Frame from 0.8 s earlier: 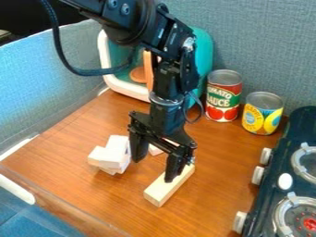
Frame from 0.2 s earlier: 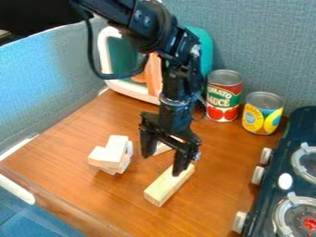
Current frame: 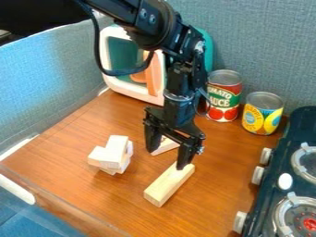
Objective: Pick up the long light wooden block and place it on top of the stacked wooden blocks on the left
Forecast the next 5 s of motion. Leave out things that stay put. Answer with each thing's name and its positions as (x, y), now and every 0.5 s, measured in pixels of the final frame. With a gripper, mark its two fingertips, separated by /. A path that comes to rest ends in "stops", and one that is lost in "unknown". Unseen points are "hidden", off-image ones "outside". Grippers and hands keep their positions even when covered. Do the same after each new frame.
long light wooden block: (169, 182) (169, 182) (167, 187) (165, 191) (149, 177) (129, 160) (111, 148) (99, 148) (108, 148) (111, 148) (114, 148)
black robot gripper: (151, 152)/(179, 170) (153, 161)/(182, 179) (158, 170)/(183, 186) (162, 178)/(184, 192) (145, 166)/(168, 178) (124, 149)/(148, 160) (104, 140)/(129, 148) (90, 141)/(115, 145) (98, 142)/(123, 145) (99, 143)/(128, 145) (101, 137)/(134, 139)

